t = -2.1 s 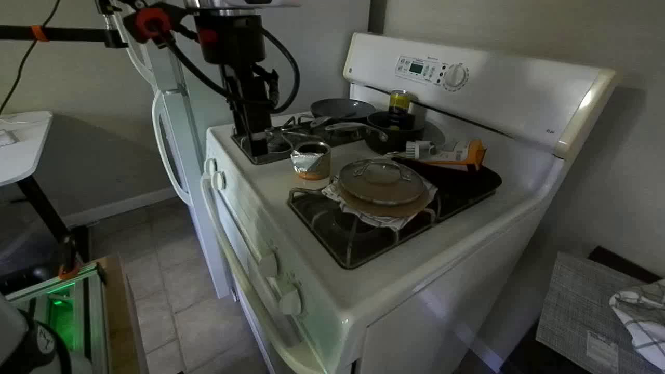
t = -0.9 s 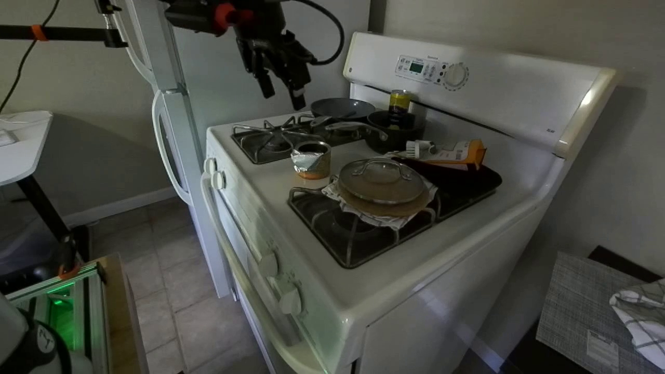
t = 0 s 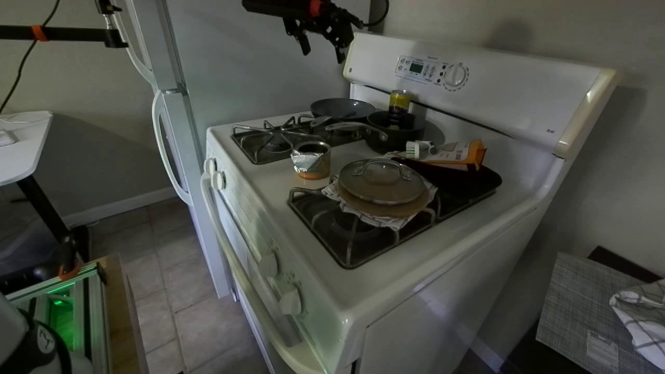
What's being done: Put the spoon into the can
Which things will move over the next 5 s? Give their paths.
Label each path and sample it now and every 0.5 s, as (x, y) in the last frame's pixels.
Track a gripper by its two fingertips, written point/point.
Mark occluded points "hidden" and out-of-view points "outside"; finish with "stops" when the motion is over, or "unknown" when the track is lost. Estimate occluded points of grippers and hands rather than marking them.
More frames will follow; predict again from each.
metal spoon: (341, 114) (341, 114) (341, 114) (341, 114) (341, 114) (341, 114) (341, 114) (341, 114) (339, 104) (340, 66) (342, 51)
gripper: (341, 61)/(309, 54) (343, 62)/(312, 53) (348, 84)/(323, 77) (351, 107)/(329, 100) (350, 112)/(336, 108) (346, 112)/(330, 107) (346, 119)/(333, 115) (343, 118)/(340, 117) (341, 104)/(339, 103) (347, 64)/(345, 63) (350, 50)/(348, 50)

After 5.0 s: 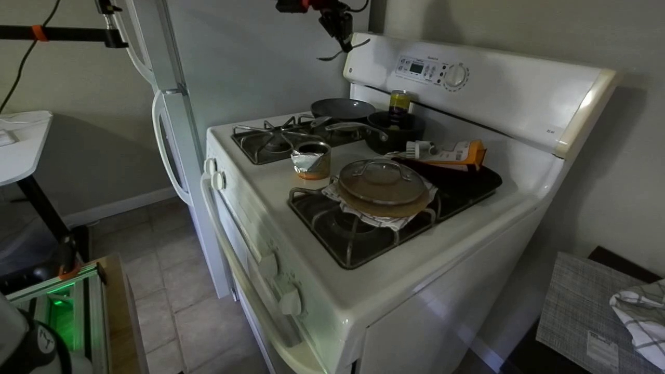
metal spoon: (342, 51) (337, 49) (356, 45) (345, 52) (321, 80) (318, 91) (323, 92) (317, 98) (318, 104) (326, 111) (324, 124)
gripper: (350, 50)/(348, 50) (343, 46)/(342, 46) (367, 45)/(366, 45) (360, 46)/(360, 47) (325, 92)/(326, 93) (329, 90)/(330, 91) (335, 92)/(336, 94) (330, 97)/(330, 98) (327, 108)/(328, 108) (333, 107)/(334, 108) (325, 114)/(326, 114)

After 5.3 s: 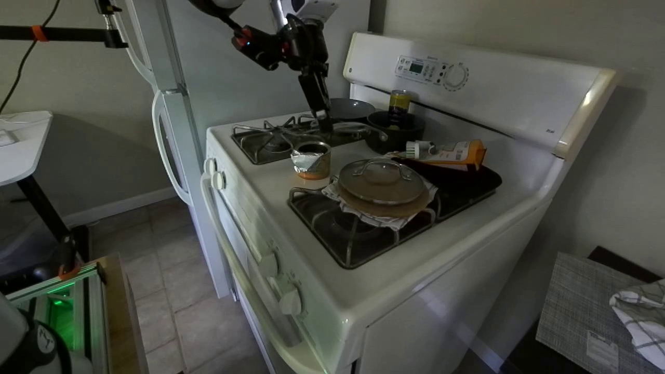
metal spoon: (323, 133) (326, 135) (336, 134) (345, 132) (336, 135) (328, 139) (321, 139) (321, 140) (324, 141) (326, 143) (324, 151)
gripper: (328, 133)/(328, 133) (331, 140)/(332, 139) (351, 136)/(352, 135) (354, 127)/(356, 126) (345, 127)/(347, 127) (339, 139)/(341, 139) (334, 138)/(336, 137) (333, 140)/(334, 140) (336, 139)/(338, 139) (338, 144)/(340, 144) (332, 144)/(336, 143)

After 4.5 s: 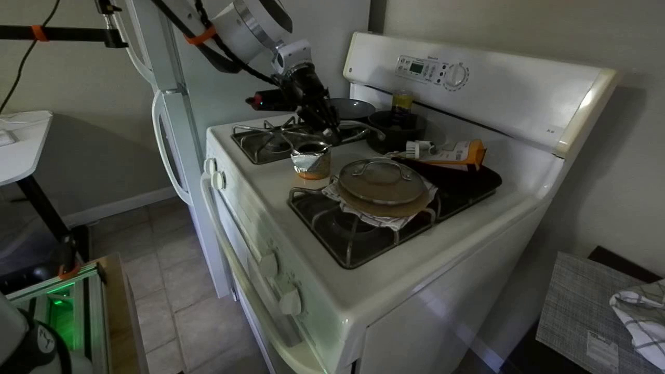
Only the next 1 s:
gripper: (338, 144)/(340, 144) (331, 143)/(337, 143) (327, 137)/(342, 135)

